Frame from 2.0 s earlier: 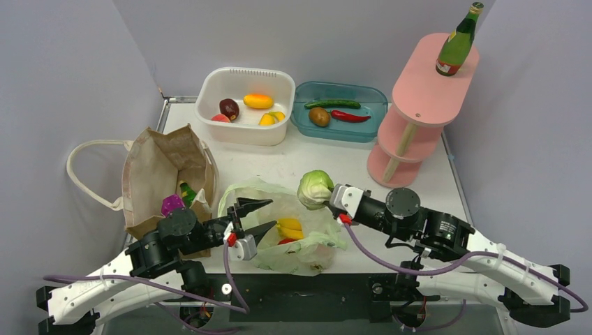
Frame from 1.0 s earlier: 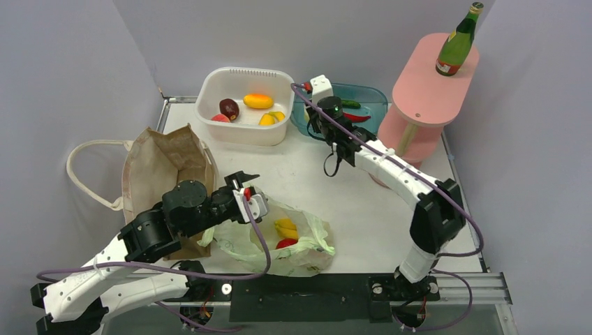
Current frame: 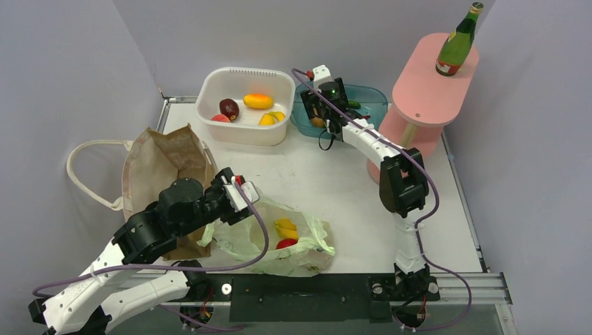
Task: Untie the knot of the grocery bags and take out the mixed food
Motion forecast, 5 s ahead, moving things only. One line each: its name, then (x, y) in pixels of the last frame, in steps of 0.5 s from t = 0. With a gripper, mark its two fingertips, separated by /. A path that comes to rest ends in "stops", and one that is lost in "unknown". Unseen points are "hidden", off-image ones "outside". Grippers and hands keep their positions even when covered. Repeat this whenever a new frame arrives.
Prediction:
red pomegranate: (288, 247) (288, 247) (288, 247) (285, 248) (285, 248) hidden (291, 224) (294, 226) (297, 227) hidden hidden
yellow bananas: (290, 230) (290, 230) (290, 230) (287, 234) (287, 233) (292, 215) (300, 209) (303, 218) stops
light green plastic bag: (274, 237) (274, 234) (275, 233) (270, 243) (270, 241) (284, 219) (290, 216) (289, 229) stops
robot's left gripper: (244, 179)/(254, 199) (245, 192)/(253, 211) (258, 217)/(258, 236) (271, 241)/(266, 256) (274, 231)/(270, 247) (263, 249)/(258, 261) (268, 245)/(263, 258) (288, 224)/(287, 242) (294, 215)/(292, 240) (294, 221)/(291, 244) (299, 210)/(297, 234)
robot's right gripper: (312, 106)/(335, 97) (297, 122)/(319, 104) (296, 214)/(309, 194) (307, 224)/(319, 205) (294, 237)/(305, 212) (321, 196)/(323, 195) (329, 206)/(330, 204) (332, 223)/(333, 221) (328, 222)/(329, 220) stops

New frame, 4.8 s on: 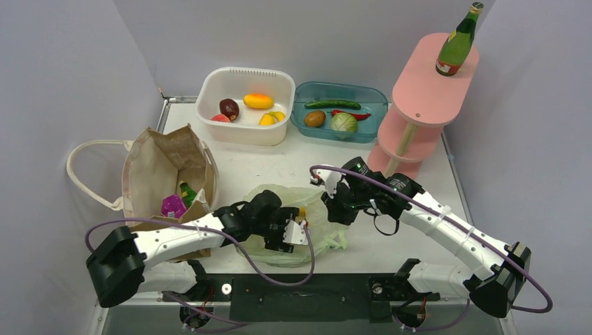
red pomegranate: hidden (302, 207) (275, 130) (263, 124) (251, 119) (239, 114) stops
small orange pumpkin: hidden hidden (312, 226) (312, 226) (312, 226) (312, 226) (314, 228) (319, 233) (324, 235) hidden (324, 230)
yellow bananas: (303, 216) hidden (303, 216) (303, 216) (303, 216) (303, 216) (307, 217) (314, 220) (322, 222) hidden (323, 219)
light green plastic bag: (290, 226) (289, 228) (288, 227) (288, 227) (288, 227) (288, 227) (291, 228) (300, 231) (308, 233) (312, 237) (305, 236)
robot's left gripper: (293, 221)/(289, 242) (304, 193)/(304, 221) (271, 127)/(286, 141) (244, 88)/(261, 96) (238, 71)/(258, 79) (237, 92)/(258, 105) (291, 192)/(289, 221) (305, 226)/(298, 247) (324, 224)/(319, 248) (338, 225)/(333, 249) (323, 222)/(320, 243)
robot's right gripper: (329, 220)/(330, 218) (330, 221)/(331, 219) (330, 220)/(331, 219) (331, 219)/(332, 217) (332, 218)/(333, 217) (332, 218)/(333, 217) (333, 219)/(334, 217) (346, 229)/(347, 227) stops

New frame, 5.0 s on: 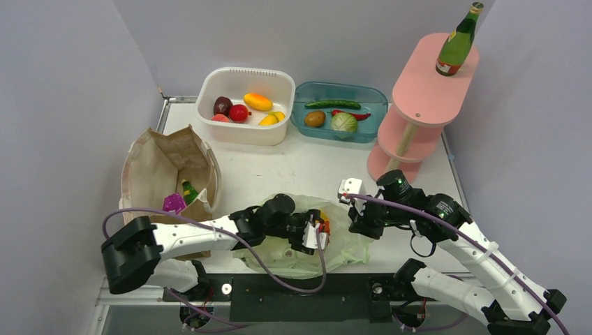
small orange pumpkin: (324, 230) (309, 249) (311, 248) hidden (314, 247) (314, 247) (314, 247) (314, 246) (311, 237) (283, 164) (264, 104)
robot's left gripper: (323, 222)/(319, 242) (303, 228)/(300, 248) (305, 239)/(301, 261) (314, 233)/(312, 257) (308, 241)/(307, 249) (306, 235)/(304, 253) (316, 231)/(312, 261) (313, 236)/(309, 260) (311, 223)/(307, 250) (272, 148)/(282, 172) (254, 102)/(271, 112)

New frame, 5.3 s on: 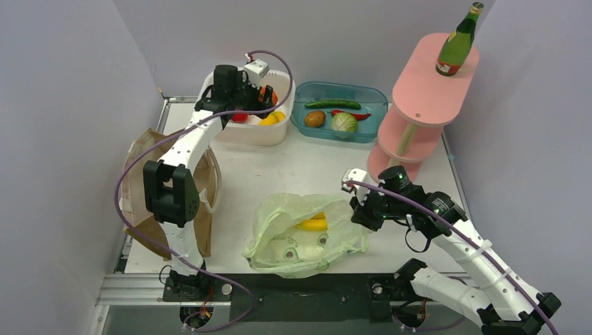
small orange pumpkin: (266, 97) (310, 94) (317, 111) (319, 121) stops
yellow bananas: (314, 222) (314, 222) (314, 222) (314, 222) (314, 222) (314, 222) (316, 220) (318, 216) (316, 212) (307, 223) (298, 240)
light green plastic bag: (303, 235) (304, 235) (304, 235) (304, 235) (304, 234) (303, 233) (305, 229) (308, 220) (314, 206) (317, 199) (311, 204)
robot's left gripper: (257, 98)/(274, 108) (299, 93)/(314, 105) (306, 89)/(323, 106) (290, 93)/(308, 119) (311, 219)/(298, 250) (307, 223)/(289, 243) (309, 213)/(290, 229) (308, 195)/(290, 210) (307, 197)/(306, 199) (293, 216)/(291, 218) (262, 247)/(259, 249)
robot's right gripper: (352, 220)/(353, 218) (354, 218)/(355, 216) (353, 218)/(354, 216) (352, 217)/(354, 215) (347, 220)/(348, 218) (335, 221)/(336, 219) (334, 226)/(335, 225) (335, 227)/(336, 225) (338, 225)/(339, 223) (345, 213)/(346, 211) (348, 193)/(350, 192)

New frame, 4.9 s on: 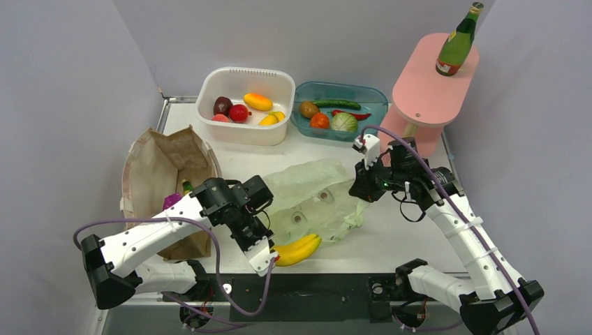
yellow bananas: (296, 251) (312, 164) (301, 90) (282, 95) (261, 105) (260, 115) stops
light green plastic bag: (312, 204) (310, 209) (309, 210) (310, 213) (308, 209) (298, 197) (278, 181) (282, 181) stops
robot's left gripper: (263, 246)/(260, 248) (285, 177)/(285, 181) (291, 112)/(292, 114) (283, 109)/(285, 110) (249, 104)/(264, 107) (226, 81)/(249, 91) (164, 151)/(190, 158) (183, 190)/(205, 198) (199, 168)/(224, 174) (221, 184)/(229, 189) (236, 209)/(243, 223)
robot's right gripper: (349, 193)/(351, 191) (349, 205)/(350, 204) (351, 207)/(352, 205) (356, 214)/(358, 212) (352, 206)/(354, 204) (334, 177)/(335, 176) (299, 147)/(310, 139) (312, 158)/(327, 145) (322, 161)/(336, 149) (321, 159)/(336, 147) (298, 163)/(312, 150)

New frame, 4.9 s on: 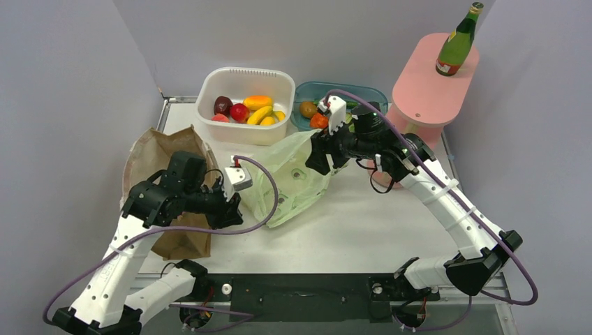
light green plastic bag: (282, 178) (282, 178) (286, 179) (309, 184) (356, 187) (352, 182) (352, 181) (352, 180) (352, 178) (350, 175) (350, 174)
brown tote bag: (171, 192) (171, 192) (177, 193) (207, 198) (229, 199) (229, 201) (236, 209) (244, 218) (245, 220) (241, 217) (238, 216)
purple snack packet: hidden (174, 205) (178, 206) (197, 215) (210, 220) (211, 218) (216, 224) (220, 230) (220, 231) (217, 229) (216, 227)
small green bottle: hidden (190, 193) (190, 193) hidden (242, 219) (242, 219) (247, 220) (251, 221) (254, 220) stops
robot's left gripper: (240, 216)/(243, 221) (203, 173)/(225, 184) (208, 181)/(216, 183) (247, 222)/(248, 224) (230, 195)/(236, 226) (183, 176)/(209, 193) (187, 184)/(198, 191) (206, 178)/(208, 179) (211, 178)/(213, 179) stops
robot's right gripper: (306, 164)/(320, 151) (294, 164)/(307, 150) (295, 164)/(309, 150) (295, 166)/(308, 152) (284, 180)/(295, 163) (264, 176)/(271, 165) (283, 195)/(284, 193) (286, 186)/(290, 179) (260, 228)/(263, 200) (238, 250)/(228, 227) (226, 234)/(225, 232)

